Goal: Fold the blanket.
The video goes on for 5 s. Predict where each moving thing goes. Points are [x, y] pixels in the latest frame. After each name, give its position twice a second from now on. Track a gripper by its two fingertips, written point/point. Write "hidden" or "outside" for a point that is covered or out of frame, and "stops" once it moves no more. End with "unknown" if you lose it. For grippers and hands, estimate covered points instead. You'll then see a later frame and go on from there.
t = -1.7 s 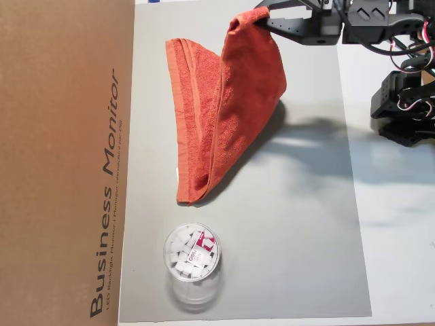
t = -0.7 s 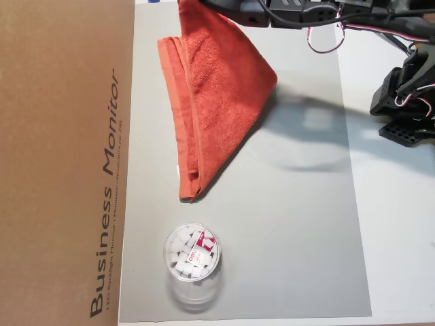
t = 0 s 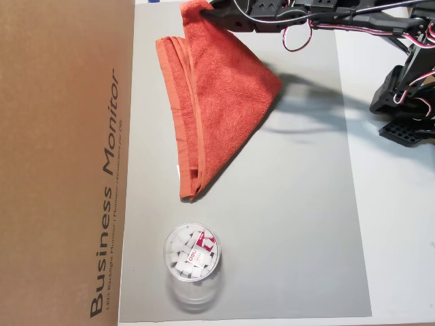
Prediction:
orange-red towel: [213, 92] [208, 92] [203, 91] stops
gripper: [201, 10]/[201, 9] [177, 0]/outside [173, 12]/[174, 12] [165, 19]/[165, 19] [176, 22]/[176, 22] [178, 24]/[178, 24] [179, 27]/[182, 25] [178, 27]/[187, 14] [182, 15]/outside [192, 9]/[194, 2] [208, 2]/outside

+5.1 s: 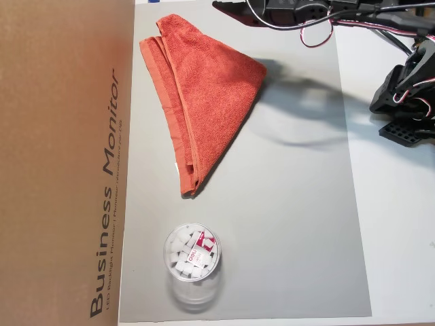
gripper: outside [227, 2]/outside [245, 3]/outside [258, 26]/[259, 21] [281, 55]/[281, 50] [301, 74]/[301, 69] [311, 94]/[310, 90] [311, 107]/[311, 103] [311, 114]/[311, 110] [311, 117]/[310, 114] [311, 122]/[311, 119]

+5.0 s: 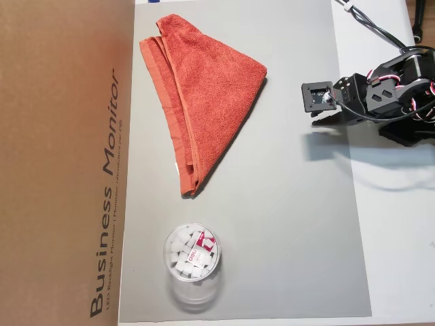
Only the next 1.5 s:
gripper: [311, 122]/[311, 119] [312, 124]/[312, 121] [320, 125]/[320, 121] [320, 125]/[320, 121]

